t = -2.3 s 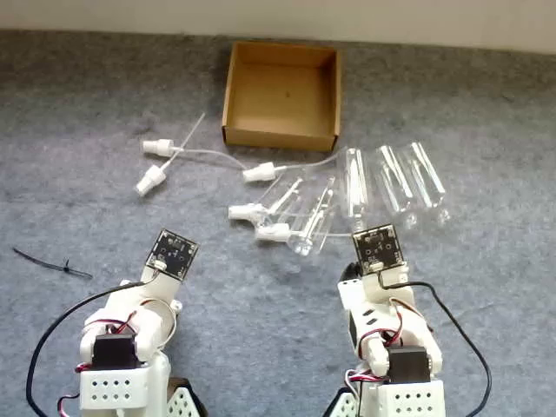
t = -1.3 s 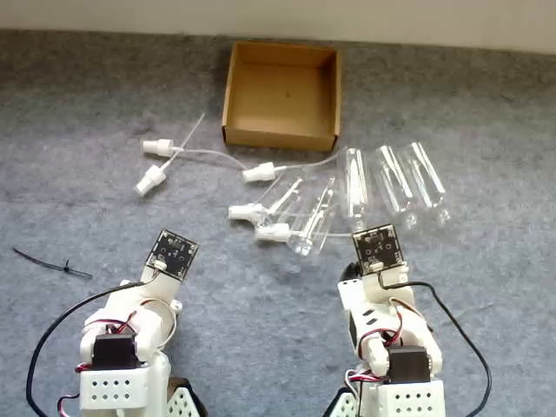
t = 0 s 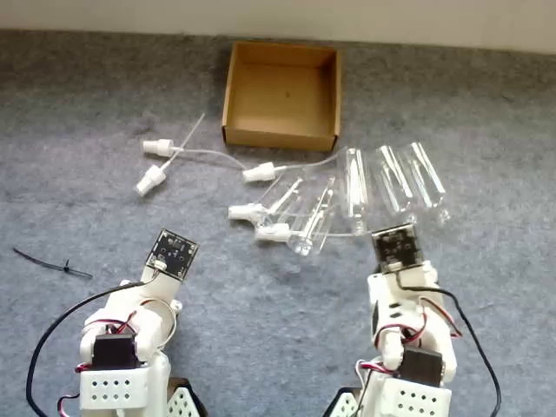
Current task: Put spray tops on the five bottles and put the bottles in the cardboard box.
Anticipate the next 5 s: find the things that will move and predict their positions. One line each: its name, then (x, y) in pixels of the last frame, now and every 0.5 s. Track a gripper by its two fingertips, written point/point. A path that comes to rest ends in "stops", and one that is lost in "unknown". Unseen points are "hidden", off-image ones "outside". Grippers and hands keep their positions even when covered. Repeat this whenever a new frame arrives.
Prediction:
clear plastic bottle: (427, 182) (427, 182) (427, 182) (430, 187) (440, 196) (478, 215) (510, 232) (508, 232) (512, 233) (522, 236) (528, 237)
right gripper: (384, 263)/(394, 261) (422, 208)/(440, 206) (432, 165)/(462, 157) (417, 187)/(451, 175) (422, 200)/(457, 189) (459, 220)/(494, 213) (492, 230)/(526, 224) (506, 201)/(533, 178) (525, 201)/(509, 154) (532, 219)/(505, 163) (536, 237)/(506, 175)

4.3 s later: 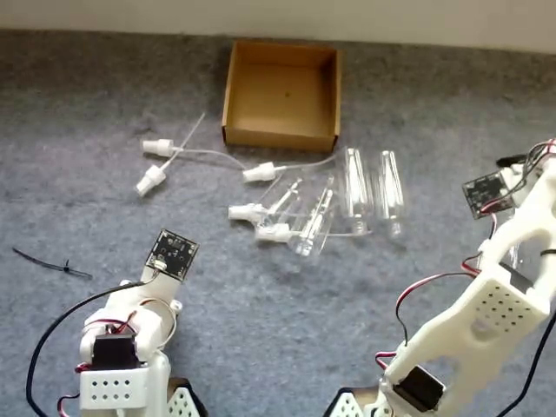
clear plastic bottle: (517, 235) (529, 239) (527, 235) (514, 238) (488, 235) (461, 232) (441, 230) (453, 232) (468, 239) stops
right gripper: (526, 214)/(498, 162) (540, 228)/(515, 163) (530, 251)/(493, 193) (509, 263)/(478, 213) (474, 257)/(472, 224) (438, 251)/(466, 236) (413, 247)/(463, 244) (427, 251)/(471, 239) (444, 256)/(486, 245) (456, 260)/(491, 244) (462, 261)/(493, 242)

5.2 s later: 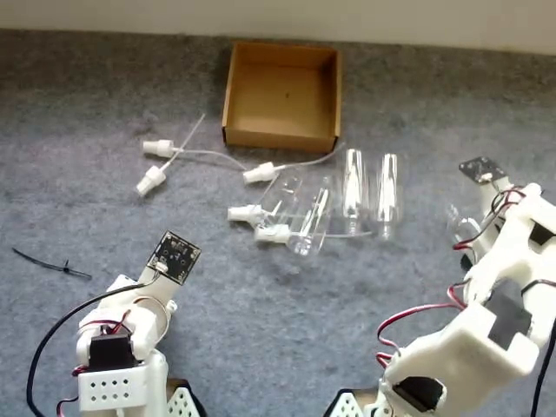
clear plastic bottle: (468, 239) (466, 237) (464, 235) (464, 234) (463, 233) (475, 197) (446, 158) (404, 177) (390, 202) (386, 205) (368, 214)
left gripper: (165, 283)/(157, 278) (165, 283)/(157, 278) (165, 283)/(157, 278) (165, 283)/(157, 278) (165, 283)/(157, 278) (150, 276)/(141, 272) (123, 216)/(108, 213) (135, 182)/(110, 180) (150, 168)/(120, 161) (161, 185)/(138, 170) (152, 185)/(135, 170)
right gripper: (461, 262)/(493, 242) (458, 263)/(490, 244) (456, 262)/(488, 244) (453, 260)/(487, 243) (451, 257)/(486, 242) (456, 217)/(493, 203) (426, 182)/(466, 172) (379, 199)/(422, 191) (368, 225)/(410, 211) (366, 228)/(406, 214) (351, 238)/(389, 217)

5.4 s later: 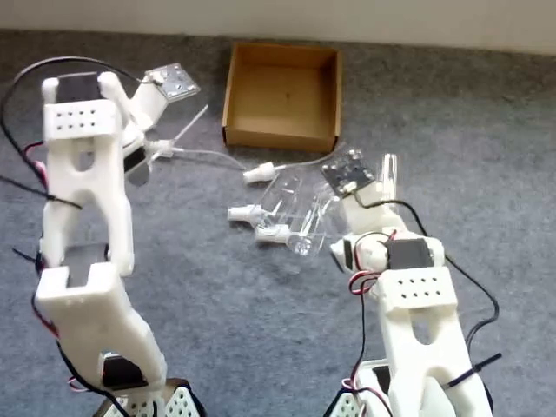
clear plastic bottle: (351, 222) (335, 232) (321, 244) (319, 263) (323, 269) (326, 271) (326, 271) (321, 272) (310, 283) (322, 279) (329, 275)
white spray top with tube: (160, 150) (177, 200) (195, 244) (212, 262) (209, 258) (207, 256) (207, 255) (211, 262) (211, 265) (206, 255) (203, 249)
left gripper: (142, 180)/(128, 167) (143, 222)/(135, 206) (150, 259)/(148, 241) (170, 270)/(171, 251) (165, 267)/(166, 249) (162, 266)/(162, 248) (162, 266)/(162, 248) (168, 269)/(168, 251) (168, 269)/(168, 251) (162, 263)/(162, 245) (159, 260)/(159, 242)
right gripper: (337, 247)/(372, 221) (330, 255)/(353, 224) (324, 266)/(338, 228) (321, 284)/(341, 238) (325, 290)/(344, 245) (329, 293)/(347, 249) (329, 293)/(347, 248) (324, 294)/(342, 244) (315, 304)/(328, 260) (325, 301)/(340, 260) (331, 298)/(349, 260)

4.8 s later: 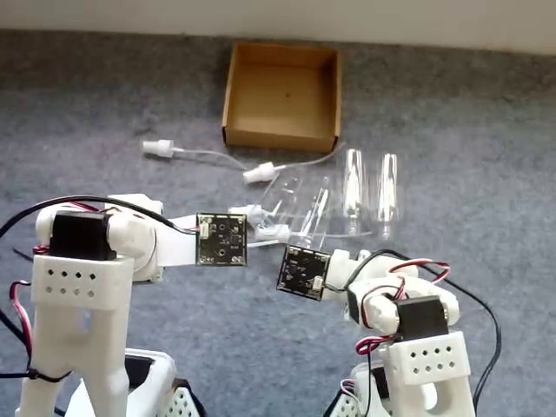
clear plastic bottle: (328, 277) (329, 273) (350, 236) (333, 255) (317, 264) (320, 265) (320, 268) (314, 268) (306, 263) (302, 259) (303, 258)
white spray top with tube: (202, 249) (203, 249) (191, 202) (178, 239) (187, 255) (196, 266) (202, 268) (226, 264) (250, 249) (257, 238) (267, 235)
left gripper: (159, 260)/(159, 242) (160, 261)/(160, 242) (166, 235)/(156, 220) (150, 262)/(142, 246) (149, 270)/(147, 252) (158, 277)/(158, 259) (164, 279)/(164, 260) (190, 269)/(194, 252) (221, 249)/(227, 231) (231, 237)/(238, 220) (241, 232)/(249, 215)
right gripper: (331, 300)/(347, 261) (331, 296)/(350, 258) (340, 267)/(372, 237) (334, 282)/(354, 247) (322, 287)/(332, 247) (325, 288)/(337, 248) (324, 290)/(337, 250) (318, 291)/(331, 252) (307, 288)/(326, 250) (299, 284)/(323, 249) (296, 283)/(325, 249)

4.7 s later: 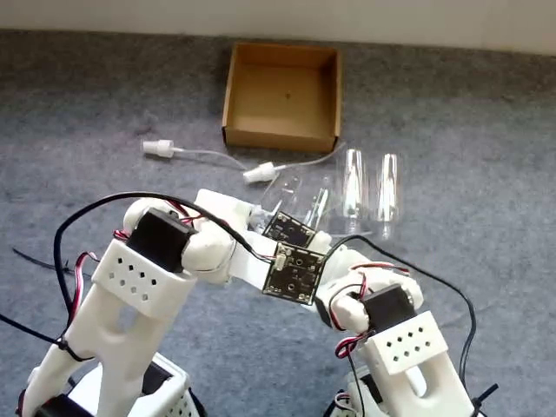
clear plastic bottle: (301, 257) (304, 258) (309, 259) (306, 258) (301, 255) (300, 254) (299, 253) (298, 251) (357, 199) (344, 201) (356, 199)
white spray top with tube: (259, 235) (273, 235) (282, 237) (281, 236) (275, 234) (273, 233) (272, 233) (271, 232) (352, 157) (347, 166) (356, 168)
left gripper: (232, 234)/(240, 216) (247, 231)/(256, 214) (257, 229)/(266, 212) (256, 230)/(265, 209) (244, 231)/(252, 207) (247, 236)/(257, 202) (250, 240)/(263, 197) (253, 245)/(268, 192) (163, 122)/(119, 114) (197, 153)/(161, 144) (183, 186)/(160, 181)
right gripper: (296, 283)/(322, 248) (296, 283)/(327, 249) (299, 283)/(330, 250) (294, 279)/(319, 242) (289, 278)/(319, 245) (289, 277)/(316, 244) (288, 276)/(314, 244) (288, 275)/(311, 243) (324, 193)/(378, 195) (314, 192)/(366, 193) (328, 192)/(377, 189)

